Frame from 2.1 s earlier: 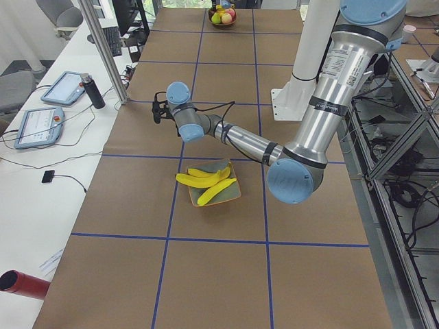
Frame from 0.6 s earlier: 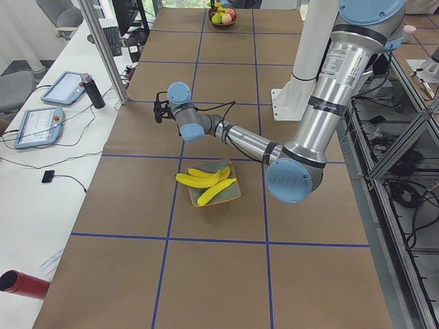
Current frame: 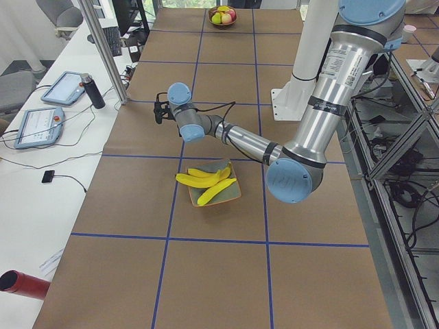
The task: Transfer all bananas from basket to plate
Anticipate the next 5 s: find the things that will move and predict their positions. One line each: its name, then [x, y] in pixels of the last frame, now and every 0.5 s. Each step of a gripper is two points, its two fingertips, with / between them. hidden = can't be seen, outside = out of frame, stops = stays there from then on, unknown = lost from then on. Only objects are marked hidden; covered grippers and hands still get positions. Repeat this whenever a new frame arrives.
yellow banana: hidden hidden [189, 25] [193, 29] [197, 33] [201, 36] [208, 34] [210, 26] [212, 18] stops
robot's left gripper: [182, 133]/[181, 115] [183, 131]/[182, 113] [182, 123]/[180, 105] [185, 104]/[184, 86] [189, 88]/[187, 69] [195, 74]/[189, 56] [202, 53]/[191, 35] [210, 37]/[198, 20] [216, 34]/[204, 17] [222, 29]/[210, 13] [223, 28]/[211, 12]
robot's right gripper: outside outside [179, 24]/[181, 22] [183, 41]/[185, 39] [186, 42]/[188, 43] [188, 33]/[190, 37] [196, 31]/[198, 38] [198, 22]/[199, 30] [197, 15]/[199, 24] stops

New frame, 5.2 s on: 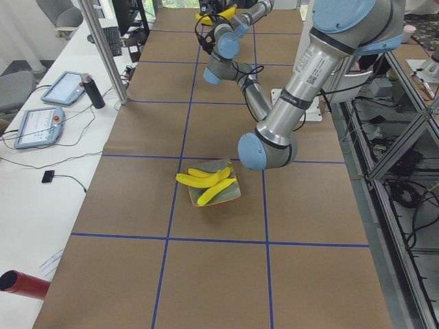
yellow banana: [216, 17] [217, 17] [217, 18] [217, 18] [216, 19] [212, 26] [206, 40] [201, 55] [186, 79] [183, 104] [191, 130]
robot's left gripper: [223, 28]/[212, 12] [224, 27]/[214, 13] [223, 24]/[217, 15] [222, 25]/[217, 16] [221, 26]/[215, 18] [218, 26]/[213, 18] [217, 35]/[213, 26] [208, 60]/[209, 51] [185, 83]/[188, 73] [182, 123]/[188, 115] [188, 147]/[196, 141]
robot's right gripper: [201, 17]/[203, 25] [202, 17]/[204, 26] [202, 18]/[204, 27] [200, 10]/[205, 29] [196, 5]/[200, 24] [190, 4]/[195, 21] outside/[187, 13] outside/[180, 3] outside outside [188, 1]/outside

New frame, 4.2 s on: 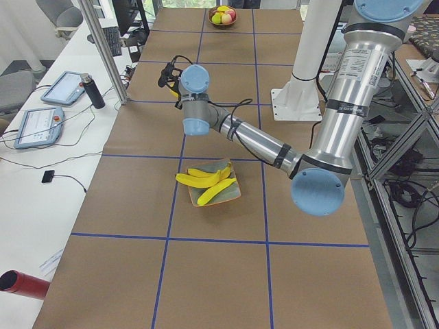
yellow banana: [179, 90] [187, 116] [195, 142] [202, 165] [205, 170] [208, 174] [210, 178] stops
robot's left gripper: [181, 101]/[186, 93] [185, 134]/[192, 127] [192, 156]/[199, 149] [198, 170]/[206, 164] [202, 177]/[209, 170] [205, 179]/[212, 172] [206, 183]/[212, 176] [208, 185]/[214, 178] [207, 184]/[214, 174] [204, 186]/[217, 169] [197, 175]/[209, 158]
robot's right gripper: outside [185, 1]/outside [190, 1]/outside [190, 2]/outside stops

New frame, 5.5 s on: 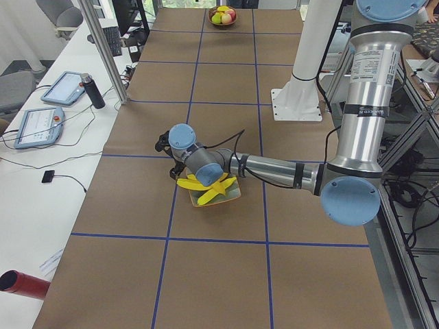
robot's left gripper: [177, 175]/[190, 159] [157, 186]/[172, 170] [152, 216]/[167, 195] [171, 256]/[183, 231] [170, 247]/[179, 222] [177, 233]/[185, 210] [180, 235]/[188, 212] stops
robot's right gripper: [199, 3]/outside outside outside outside outside [223, 2]/outside [221, 5]/outside [216, 10]/[216, 4] stops

